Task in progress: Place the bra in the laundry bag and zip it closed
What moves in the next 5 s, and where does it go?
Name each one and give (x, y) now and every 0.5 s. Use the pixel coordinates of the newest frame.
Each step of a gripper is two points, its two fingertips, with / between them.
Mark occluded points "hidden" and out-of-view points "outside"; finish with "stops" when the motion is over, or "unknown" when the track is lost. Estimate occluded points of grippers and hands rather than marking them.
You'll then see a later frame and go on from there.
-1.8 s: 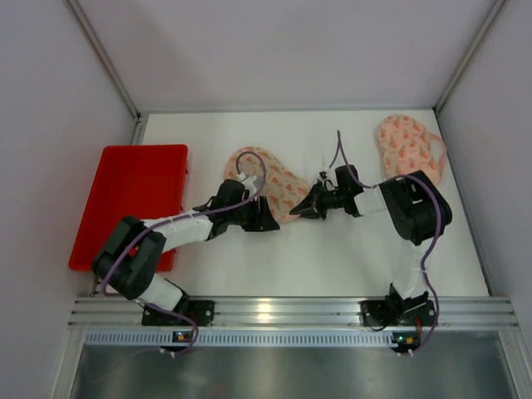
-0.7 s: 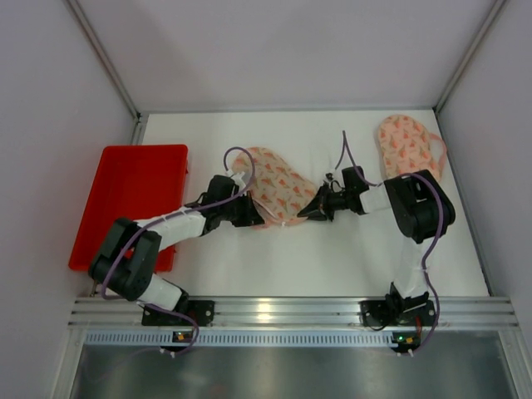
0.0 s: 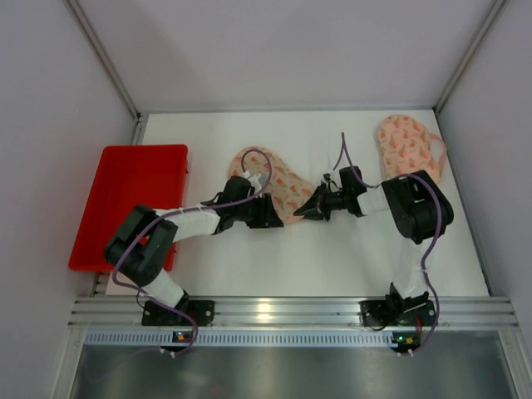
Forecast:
peach patterned laundry bag: (270, 185) (269, 185) (269, 186) (269, 188) (269, 188) (269, 185) (269, 183) (269, 183) (270, 188) (264, 195) (261, 196)
robot's left gripper: (275, 225)/(283, 224) (280, 221)/(283, 220) (279, 222)/(280, 222) (276, 218)/(277, 218) (278, 220)/(279, 220) (273, 225)/(278, 225) (275, 223)/(280, 222) (277, 223)/(277, 223) (259, 219)/(259, 219) (262, 220)/(262, 220) (266, 211)/(275, 212)
robot's right gripper: (294, 215)/(294, 216) (293, 215)/(293, 216) (293, 215)/(294, 216) (294, 214)/(295, 214) (294, 217)/(294, 217) (293, 213)/(293, 214) (292, 212)/(292, 213) (292, 212)/(292, 212) (297, 215)/(297, 215) (305, 198)/(314, 206) (321, 181)/(338, 179)

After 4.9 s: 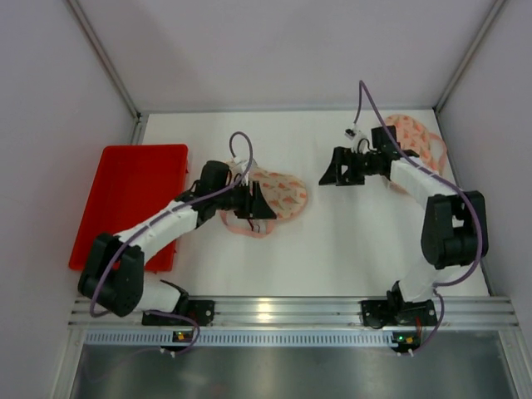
robot's left gripper: (269, 216)/(276, 216) (222, 171)/(246, 174) (201, 174)/(224, 170) (201, 177)/(224, 173) (200, 178)/(224, 176) (200, 178)/(224, 176) (196, 176)/(220, 187) (234, 188)/(247, 213) (248, 182)/(259, 209) (249, 180)/(260, 206) (246, 180)/(260, 204)
robot's right gripper: (320, 183)/(336, 184) (312, 185)/(322, 159) (281, 226)/(279, 211) (265, 228)/(264, 219) (266, 220)/(266, 207) (270, 220)/(268, 205) (271, 199)/(271, 199) (277, 205)/(277, 205) stops

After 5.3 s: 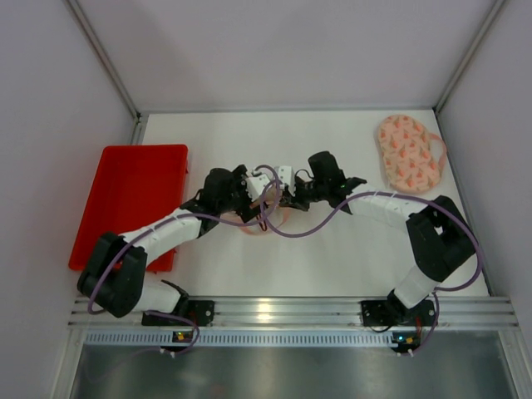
robot's left gripper: (247, 183)/(261, 206) (250, 185)/(265, 208) (238, 181)/(254, 202) (241, 177)/(255, 202) (239, 209)/(241, 226) (257, 237)/(252, 245) (258, 236)/(252, 241) (255, 232)/(254, 233) (254, 219)/(253, 220) stops

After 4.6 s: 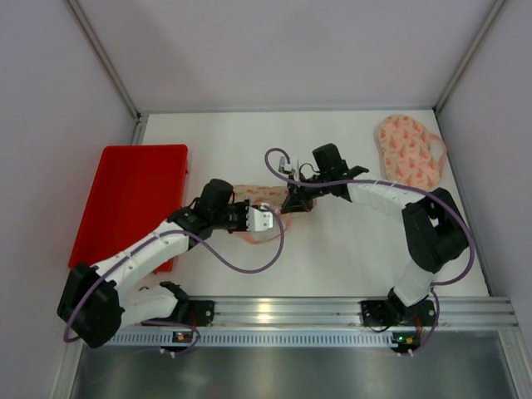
robot's left gripper: (255, 216)/(255, 217) (251, 212)/(251, 213) (254, 208)/(254, 209) (251, 206)/(258, 215) (259, 216)/(262, 221) (272, 230)/(277, 235) (267, 217)/(273, 218) (276, 215)/(282, 216) (269, 209)/(276, 210) (273, 211)/(278, 211) (277, 213)/(278, 213)

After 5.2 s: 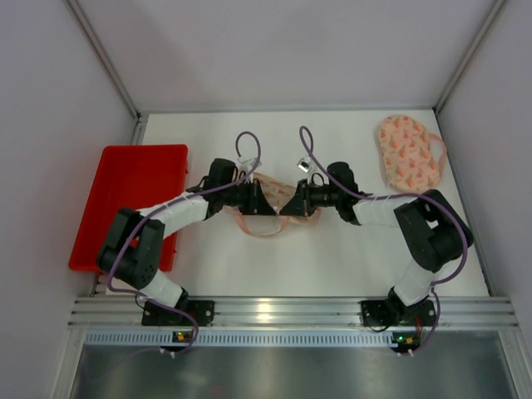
peach patterned laundry bag: (272, 199) (275, 197) (278, 198) (280, 199) (284, 197) (287, 195) (288, 193) (290, 191) (292, 188) (295, 185) (296, 183)
robot's left gripper: (275, 213)/(275, 213) (250, 213)/(250, 213) (250, 218)/(250, 218) (262, 221)/(262, 221) (265, 215)/(265, 215) (264, 216)/(264, 216) (247, 213)/(247, 213) (261, 219)/(261, 219) (262, 217)/(262, 217) (243, 205)/(243, 205) (256, 211)/(258, 211)
robot's right gripper: (280, 212)/(280, 212) (289, 212)/(289, 212) (296, 209)/(305, 198) (279, 217)/(281, 198) (276, 214)/(275, 203) (277, 207)/(277, 207) (297, 207)/(297, 200) (281, 222)/(279, 200) (278, 215)/(278, 213) (286, 213)/(286, 213) (297, 216)/(297, 195)

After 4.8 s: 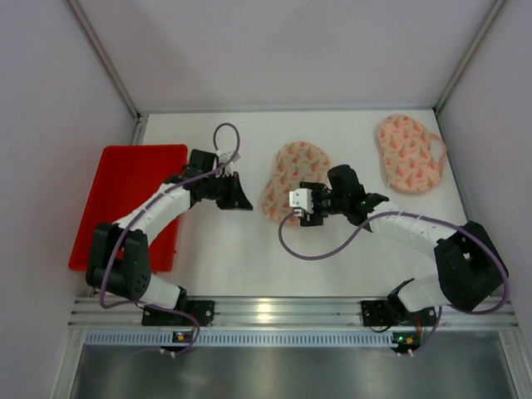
peach patterned laundry bag: (296, 183) (297, 183) (296, 180) (295, 180) (296, 180) (296, 180) (298, 185) (299, 184) (296, 183) (298, 179) (308, 172)
robot's left gripper: (252, 208)/(252, 208) (245, 214)/(258, 214) (252, 217)/(260, 222) (260, 211)/(267, 218) (267, 210)/(268, 211) (260, 204)/(260, 204) (283, 220)/(283, 220) (286, 219)/(286, 219) (285, 219)/(285, 219) (278, 213)/(278, 213) (257, 198)/(270, 199)
robot's right gripper: (298, 216)/(298, 195) (287, 229)/(285, 208) (281, 217)/(281, 214) (279, 214)/(279, 214) (279, 213)/(279, 213) (291, 210)/(291, 210) (300, 225)/(300, 202) (297, 226)/(297, 209) (293, 214)/(293, 214) (294, 211)/(294, 211) (314, 202)/(314, 202)

